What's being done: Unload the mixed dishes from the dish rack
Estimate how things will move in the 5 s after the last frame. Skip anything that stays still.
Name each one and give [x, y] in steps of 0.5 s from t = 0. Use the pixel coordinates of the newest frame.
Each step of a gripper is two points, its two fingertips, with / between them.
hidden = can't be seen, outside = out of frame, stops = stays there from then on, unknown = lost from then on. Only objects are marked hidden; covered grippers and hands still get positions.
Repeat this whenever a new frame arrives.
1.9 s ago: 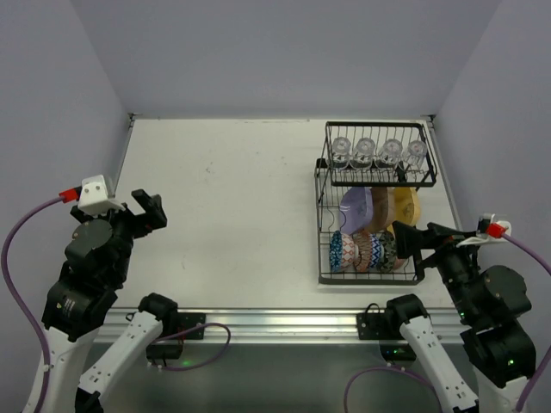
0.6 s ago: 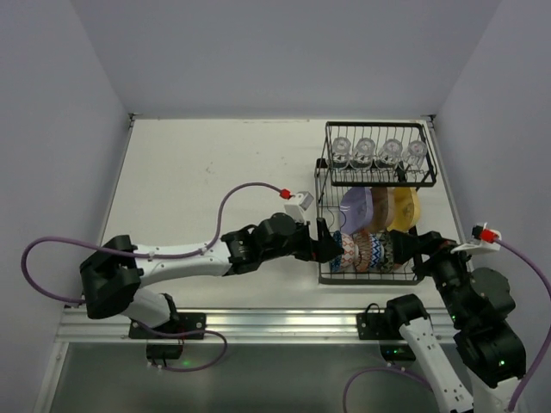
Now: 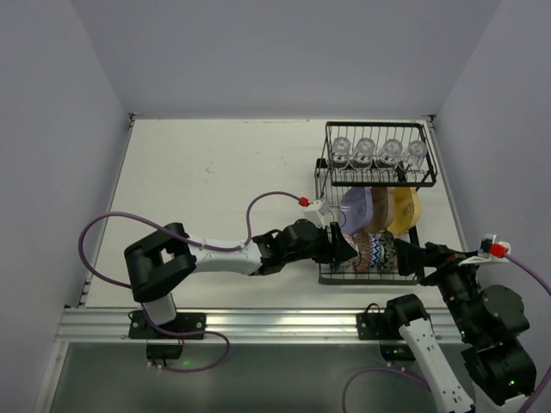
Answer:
red-patterned bowl with blue interior: [343, 252] [343, 252] [343, 252] [346, 252] [346, 251] [334, 244] [309, 227] [261, 208] [253, 195] [251, 185] [253, 183]
robot's left gripper: [342, 252]/[357, 253] [349, 250]/[353, 250] [351, 251]/[352, 251] [352, 249]/[353, 249] [350, 250]/[350, 250] [346, 243]/[347, 243] [317, 230]/[317, 230] [269, 211]/[270, 211] [274, 198]/[274, 198] [268, 189]/[268, 189] [251, 181]/[277, 190]
robot's right gripper: [398, 240]/[427, 243] [393, 243]/[421, 244] [392, 246]/[420, 245] [391, 247]/[419, 245] [390, 246]/[417, 243] [389, 246]/[416, 243] [390, 247]/[417, 243] [389, 247]/[416, 243] [389, 247]/[416, 243] [386, 248]/[414, 244] [383, 249]/[411, 245]

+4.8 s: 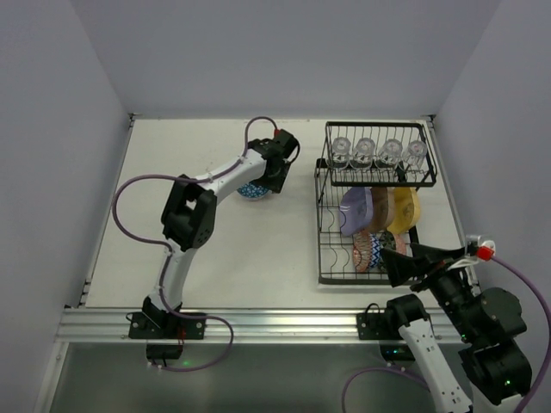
robot's left gripper: [259, 186]/[273, 191] [232, 167]/[263, 170] [258, 185]/[286, 186] [332, 236]/[361, 245] [360, 247]/[384, 255] [369, 251]/[384, 256] [372, 251]/[379, 253] [380, 254]/[380, 254] [381, 255]/[381, 255] [377, 259]/[377, 259] [383, 257]/[383, 257]
robot's right gripper: [384, 249]/[411, 245] [382, 245]/[411, 243] [398, 230]/[431, 233] [403, 231]/[437, 235] [401, 239]/[433, 240] [395, 247]/[425, 244] stops

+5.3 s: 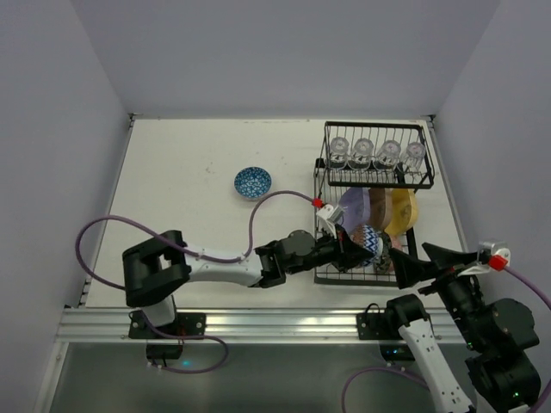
blue zigzag bowl with orange interior: [365, 246] [313, 217] [258, 183] [248, 175] [251, 179] hidden hidden [252, 181] stops
robot's left gripper: [373, 253]/[373, 253] [305, 228]/[305, 228] [258, 176]/[258, 176] [262, 177]/[262, 177] [260, 179]/[265, 181] [255, 171]/[280, 177] [282, 195]/[308, 202] [336, 242]/[356, 252] [379, 254]/[397, 262] [392, 257]/[403, 262] [392, 255]/[398, 258]

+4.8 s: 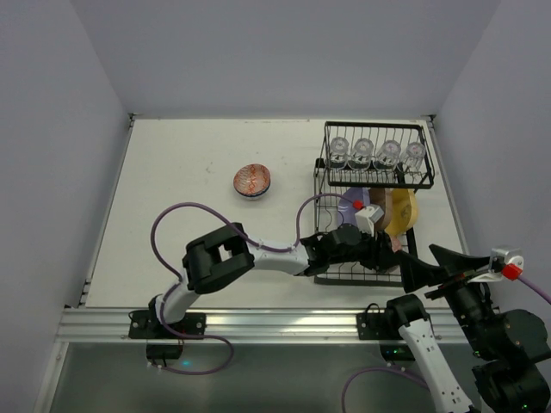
pink bowl with black floral interior: [387, 253] [388, 253] [393, 252] [394, 253] [395, 254] [398, 250] [384, 247] hidden [251, 169] [252, 172] [253, 178]
robot's left gripper: [393, 257]/[401, 260] [393, 255]/[398, 256] [399, 256]/[399, 256] [402, 256]/[402, 256] [401, 258]/[401, 258] [405, 258]/[405, 258] [380, 252]/[380, 253] [288, 203]/[288, 203] [266, 169]/[267, 169] [267, 176]/[267, 176] [267, 184]/[267, 184]

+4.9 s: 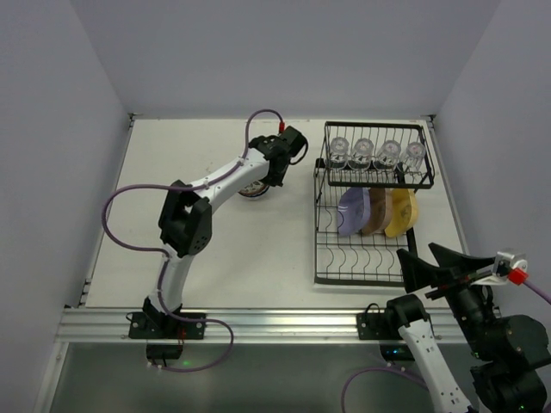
robot's left gripper: [266, 182]/[266, 182] [268, 187]/[268, 187] [268, 185]/[268, 185] [264, 187]/[267, 189] [254, 172]/[274, 182] [240, 166]/[273, 170] [324, 217]/[347, 229] [357, 219]/[371, 227] [359, 214]/[372, 223] [368, 221]/[369, 222] [369, 221]/[370, 222]
robot's right gripper: [402, 249]/[430, 244] [399, 249]/[427, 244] [398, 250]/[426, 244] [397, 250]/[425, 244] [390, 248]/[418, 243] [381, 239]/[409, 238] [394, 237]/[424, 238] [396, 243]/[426, 242] [396, 244]/[426, 243] stops

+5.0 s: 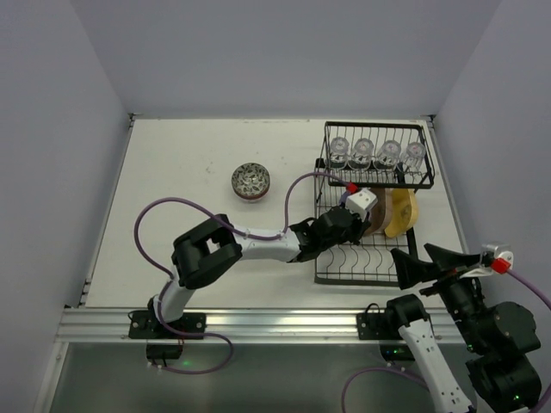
purple plate: [354, 211] [355, 209] [361, 208] [356, 209] [354, 211] [339, 218] [265, 212] [193, 177] [177, 177] stops
robot's left gripper: [369, 221]/[370, 222] [369, 219]/[370, 219] [373, 217]/[374, 218] [369, 222]/[369, 222] [371, 227]/[372, 228] [358, 243]/[359, 244] [281, 228]/[282, 229] [197, 160]/[198, 159] [195, 170]/[196, 170] [193, 169]/[203, 167] [196, 139]/[225, 132]

